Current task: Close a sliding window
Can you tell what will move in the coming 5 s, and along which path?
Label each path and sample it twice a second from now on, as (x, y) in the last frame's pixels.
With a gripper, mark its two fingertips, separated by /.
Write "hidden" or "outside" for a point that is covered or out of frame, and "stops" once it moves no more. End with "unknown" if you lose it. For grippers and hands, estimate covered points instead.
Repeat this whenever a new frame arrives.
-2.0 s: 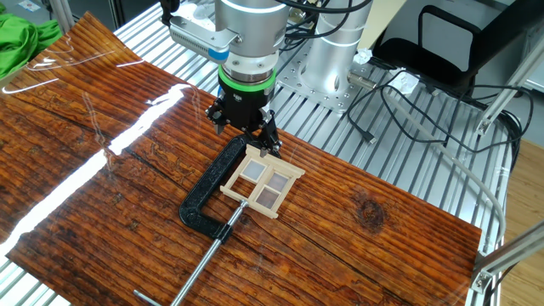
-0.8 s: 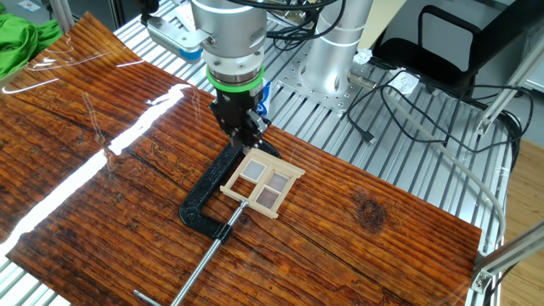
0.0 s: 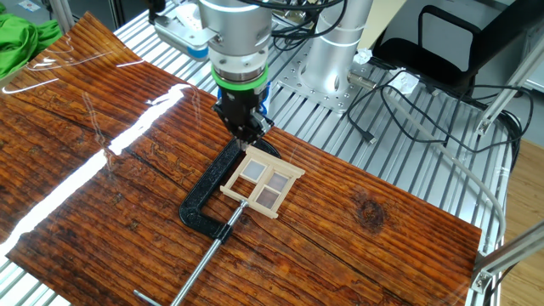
gripper: (244, 145)/(244, 145) (248, 142)/(248, 142) (252, 139)/(252, 139) (254, 142)/(254, 142) (256, 148)/(256, 148) (256, 154)/(256, 154) (256, 155)/(256, 155) (255, 157)/(255, 157) stops

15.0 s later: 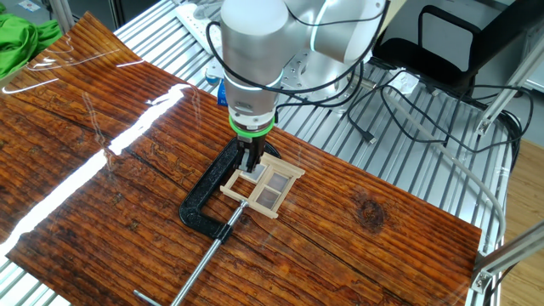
gripper: (252, 169)/(252, 169) (252, 169)/(252, 169) (251, 169)/(251, 169) (252, 170)/(252, 170) (251, 170)/(251, 170) (251, 171)/(251, 171) (251, 173)/(251, 173) (250, 175)/(250, 175) (249, 177)/(249, 177) stops

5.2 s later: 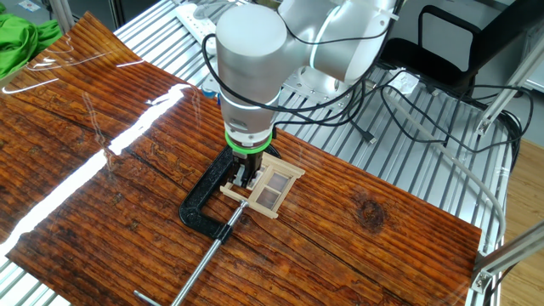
gripper: (248, 181)/(248, 181) (247, 183)/(247, 183) (246, 185)/(246, 185) (246, 186)/(246, 186) (245, 188)/(245, 188) (245, 188)/(245, 188) (245, 184)/(245, 184) (244, 177)/(244, 177) (238, 169)/(238, 169) (222, 165)/(222, 165) (207, 165)/(207, 165)

